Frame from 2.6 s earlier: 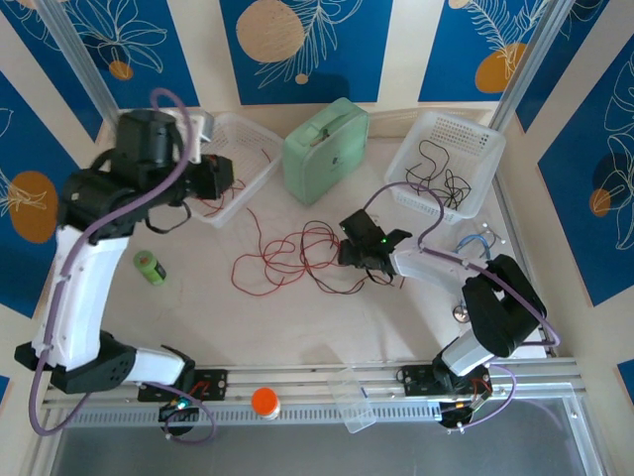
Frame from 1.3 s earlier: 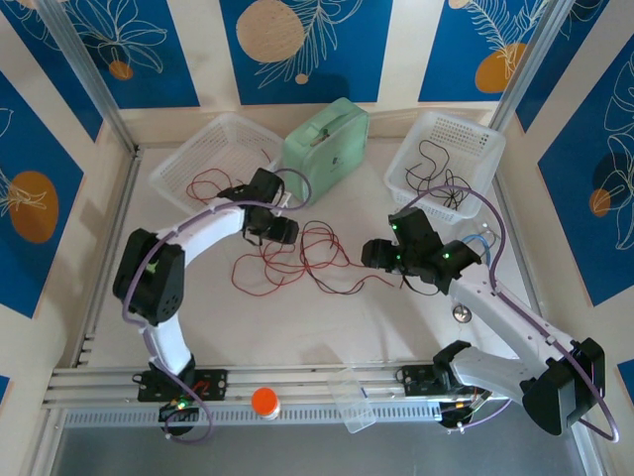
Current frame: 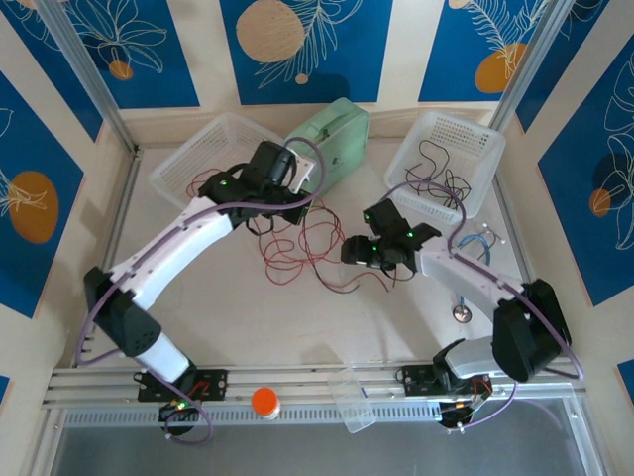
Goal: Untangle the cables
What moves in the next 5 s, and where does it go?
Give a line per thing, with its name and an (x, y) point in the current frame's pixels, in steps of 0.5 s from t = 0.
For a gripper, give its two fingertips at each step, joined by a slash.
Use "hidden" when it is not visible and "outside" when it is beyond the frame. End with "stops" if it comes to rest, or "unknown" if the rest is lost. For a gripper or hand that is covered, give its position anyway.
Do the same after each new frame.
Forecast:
long red cable: (290, 239) (293, 239) (296, 240) (291, 232) (291, 230) (288, 212) (281, 207) (272, 205) (264, 204) (274, 197) (289, 190)
long red cable: (334, 252) (333, 252) (332, 253) (330, 255) (343, 280) (352, 277) (351, 275) (348, 272) stops
short red cable: (287, 260) (287, 260) (286, 261) (288, 259) (305, 263) (307, 264) (303, 266) (297, 267) (292, 269) stops
black cable: (323, 250) (322, 249) (322, 248) (325, 238) (342, 272) (353, 270) (351, 269) (347, 268) (343, 267) stops
robot's left gripper: (305, 204)/(306, 204) (293, 213)/(294, 213) (293, 213)/(293, 213) (274, 204)/(275, 204) (256, 185)/(256, 185) (242, 159)/(242, 159) (196, 151)/(196, 151) (177, 146)/(177, 146) (218, 146)/(219, 146) (213, 143)/(213, 143) (201, 154)/(202, 154)
robot's right gripper: (349, 255)/(371, 258) (330, 226)/(352, 226) (320, 231)/(335, 230) (346, 219)/(348, 220) (372, 258)/(374, 258) (380, 256)/(387, 259) (382, 243)/(392, 247) (383, 246)/(408, 254) (337, 245)/(367, 230) (300, 238)/(324, 218) (310, 197)/(311, 196)

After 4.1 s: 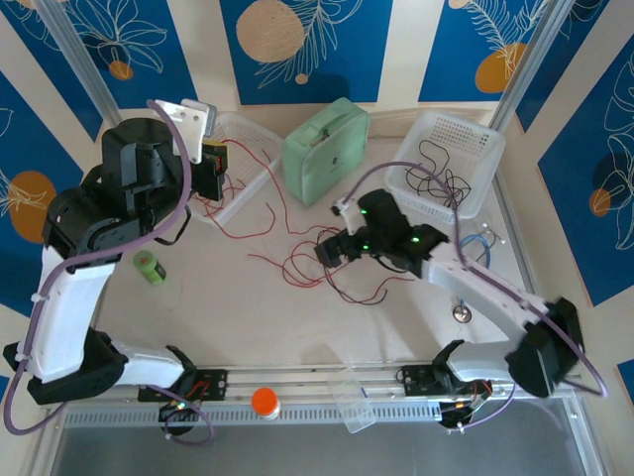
long red cable: (263, 203) (277, 196) (292, 188) (307, 180) (274, 156) (241, 131) (226, 135) (223, 159) (218, 169) (214, 173) (211, 180)
robot's left gripper: (221, 146)/(222, 146) (210, 142)/(210, 142) (206, 162)/(206, 162) (277, 194)/(277, 194) (266, 180)/(266, 180) (206, 105)/(206, 105) (201, 102)/(202, 102) (193, 129)/(194, 129) (191, 150)/(191, 150) (176, 147)/(176, 147) (172, 149)/(173, 149)
robot's right gripper: (322, 247)/(351, 228) (300, 235)/(321, 218) (311, 184)/(312, 183) (328, 175)/(329, 174) (293, 184)/(293, 184) (238, 134)/(239, 134) (230, 141)/(231, 141) (233, 164)/(239, 162) (226, 183)/(249, 175) (228, 188)/(254, 183) (236, 201)/(266, 203)

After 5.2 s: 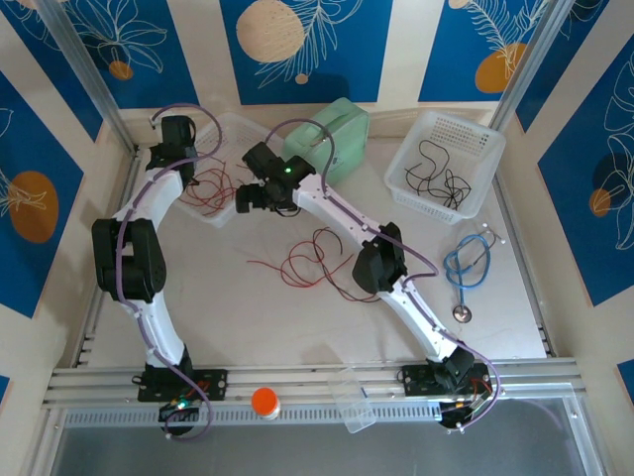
long red cable: (344, 269) (344, 269) (344, 269) (344, 269) (344, 269) (344, 269) (343, 264) (342, 245) (341, 228) (339, 232) (338, 235)
short red cable: (291, 269) (291, 269) (291, 269) (291, 269) (291, 269) (291, 269) (293, 268) (309, 278) (329, 293) stops
black cable: (342, 266) (342, 266) (342, 266) (342, 266) (342, 266) (342, 266) (341, 265) (339, 252) (331, 240) (324, 251) (325, 251)
robot's left gripper: (168, 148)/(168, 148) (183, 151)/(183, 151) (197, 156)/(215, 151) (180, 116)/(218, 110) (247, 215)/(278, 220) (236, 241)/(269, 243) (233, 241)/(266, 243) (240, 242)/(268, 244) (269, 233)/(292, 236) (285, 230)/(307, 222) (266, 232)/(288, 219)
robot's right gripper: (248, 206)/(281, 204) (250, 219)/(284, 208) (289, 215)/(326, 207) (343, 248)/(380, 250) (369, 255)/(398, 266) (352, 247)/(372, 256) (356, 244)/(356, 244) (337, 188)/(338, 188) (334, 184)/(334, 184) (334, 201)/(334, 201) (334, 203)/(335, 203)

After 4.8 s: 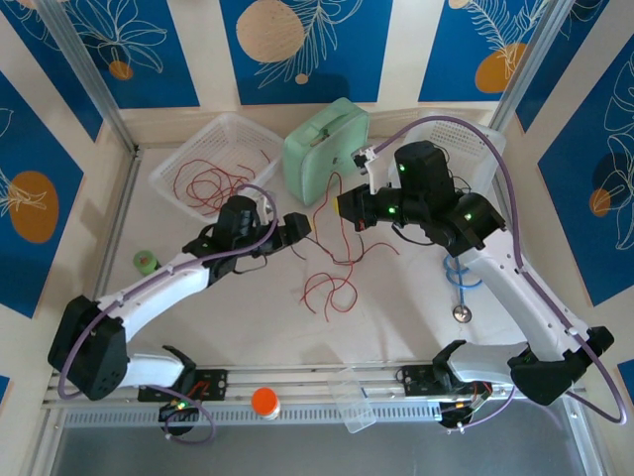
long red cable: (339, 234) (338, 237) (336, 241) (343, 237) (382, 202) (422, 167) (479, 178) (396, 114) (314, 129) (293, 131) (278, 137)
black cable: (326, 251) (324, 251) (323, 252) (321, 256) (311, 274) (301, 292) (301, 282) (273, 265) (268, 273) stops
robot's left gripper: (290, 236)/(310, 225) (256, 235)/(275, 218) (285, 244)/(294, 220) (299, 235)/(302, 226) (291, 237)/(292, 237) (269, 248)/(269, 247) (266, 247)/(267, 247) (249, 227)/(249, 226) (237, 240)/(237, 240) (244, 247)/(245, 246) (233, 263)/(252, 254)
robot's right gripper: (336, 201)/(336, 201) (332, 206)/(332, 205) (325, 209)/(325, 208) (323, 213)/(323, 213) (356, 189)/(356, 189) (460, 122)/(460, 121) (482, 98)/(483, 98) (424, 59)/(424, 58) (309, 31)/(309, 31) (265, 49)/(265, 49) (262, 70)/(262, 70)

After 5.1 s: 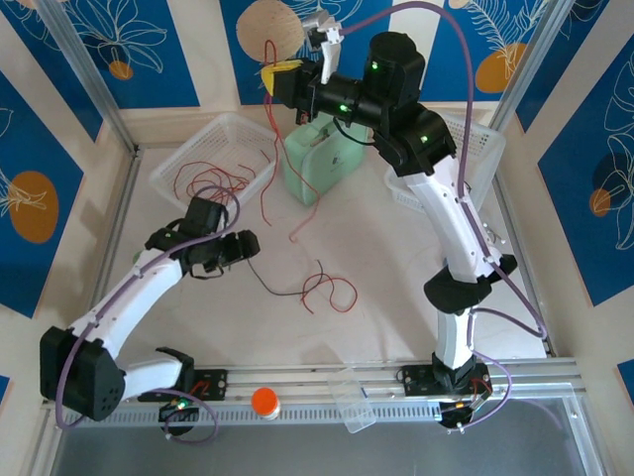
long red cable: (281, 142) (278, 174) (277, 183) (280, 198) (280, 197) (278, 190) (226, 137) (204, 105) (196, 105) (208, 137) (217, 166)
robot's left gripper: (226, 258)/(253, 248) (210, 227)/(244, 225) (248, 180)/(275, 204) (276, 167)/(291, 205) (288, 177)/(295, 216) (290, 161)/(291, 163) (240, 98)/(241, 99) (195, 53)/(197, 53) (173, 30)/(175, 30) (222, 135)/(224, 136) (225, 157)/(227, 157)
robot's right gripper: (264, 73)/(264, 73) (268, 111)/(268, 111) (263, 127)/(263, 127) (261, 139)/(261, 139) (256, 135)/(256, 135) (250, 126)/(250, 126) (280, 154)/(306, 137) (334, 210)/(360, 198) (337, 227)/(365, 221) (338, 242)/(365, 239) (342, 248)/(371, 249)

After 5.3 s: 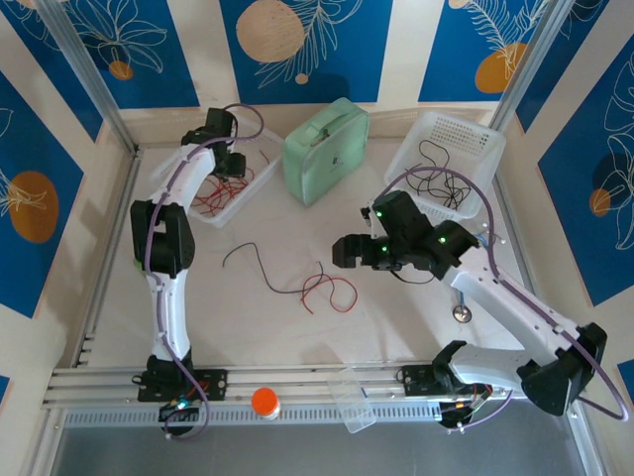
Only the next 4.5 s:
black cable: (272, 269) (272, 269) (272, 269) (272, 269) (272, 269) (335, 207) (413, 129) (423, 153) (431, 174) (430, 176)
robot's left gripper: (218, 170)/(237, 171) (193, 148)/(231, 149) (180, 170)/(224, 175) (164, 225)/(208, 224) (164, 228)/(205, 225) (186, 239)/(221, 237) (243, 252)/(271, 258) (307, 282)/(333, 294) (329, 300)/(350, 310) (333, 299)/(346, 305)
robot's right gripper: (338, 257)/(368, 257) (325, 284)/(355, 281) (323, 297)/(344, 294) (266, 285)/(288, 274) (260, 270)/(262, 269) (272, 208)/(272, 208) (412, 114)/(412, 114) (434, 121)/(434, 121) (439, 165)/(444, 168) (433, 166)/(456, 181)

